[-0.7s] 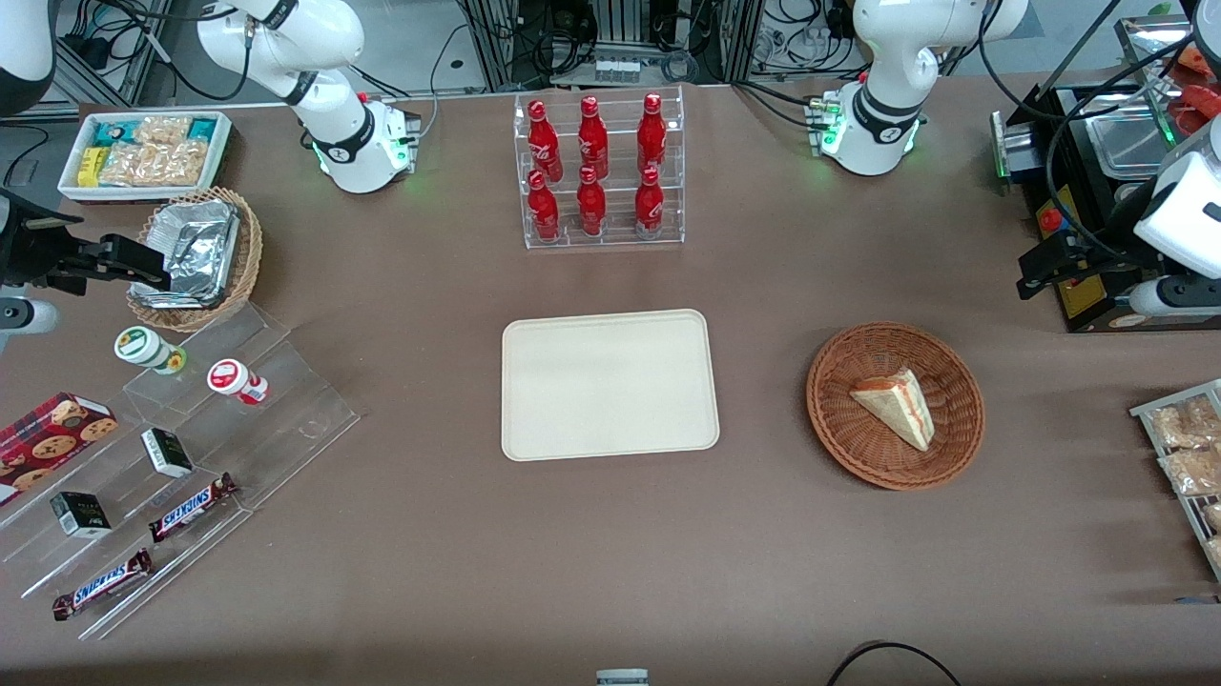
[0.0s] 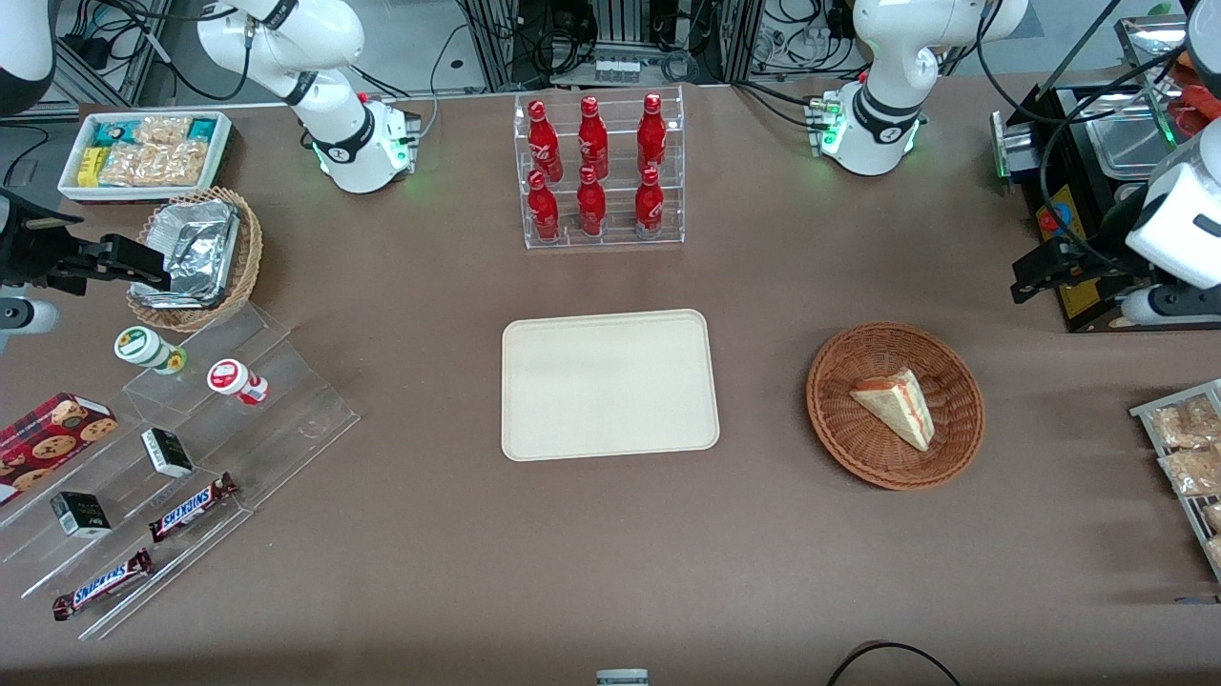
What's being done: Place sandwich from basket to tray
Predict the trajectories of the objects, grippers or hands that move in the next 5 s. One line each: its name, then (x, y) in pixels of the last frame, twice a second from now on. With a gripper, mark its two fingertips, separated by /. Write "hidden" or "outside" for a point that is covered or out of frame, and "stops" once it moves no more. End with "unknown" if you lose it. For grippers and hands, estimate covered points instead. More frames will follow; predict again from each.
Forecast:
triangular sandwich: (899, 406) (899, 406) (899, 406) (899, 406) (899, 406) (899, 406) (899, 406) (899, 406) (906, 406) (890, 403) (770, 405)
gripper: (1019, 296)/(1096, 291) (980, 346)/(1048, 333) (939, 378)/(997, 360) (900, 406)/(951, 383) (888, 404)/(935, 380) (890, 401)/(933, 376) (885, 411)/(926, 386) (884, 403)/(915, 384) (905, 398)/(919, 390) (895, 389)/(904, 385) (760, 368)/(770, 367)

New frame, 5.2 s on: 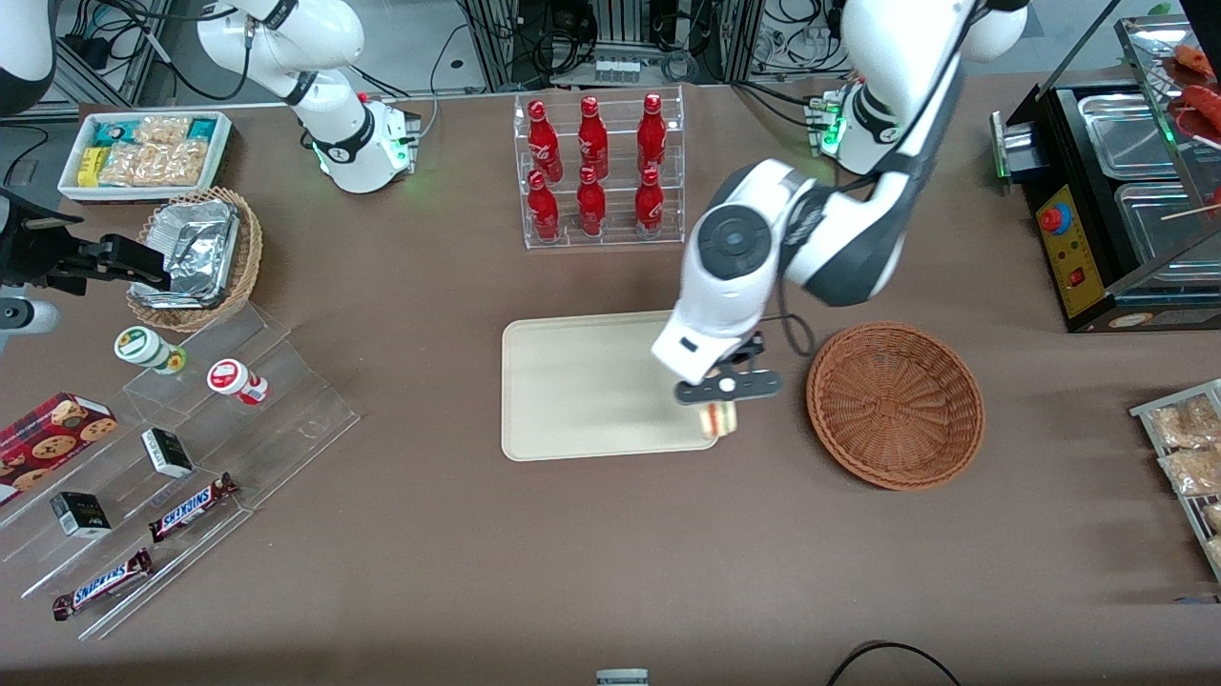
triangular sandwich: (715, 406) (654, 400) (625, 395) (611, 396) (604, 392) stops
gripper: (707, 369)/(717, 368) (646, 374)/(656, 373) (621, 369)/(630, 369) (609, 377)/(618, 377) (601, 371)/(610, 372) (590, 376)/(623, 378) (598, 391)/(655, 390) (733, 391)/(798, 373) (882, 360)/(951, 339) (996, 324)/(1072, 309) (1063, 307)/(1142, 297)

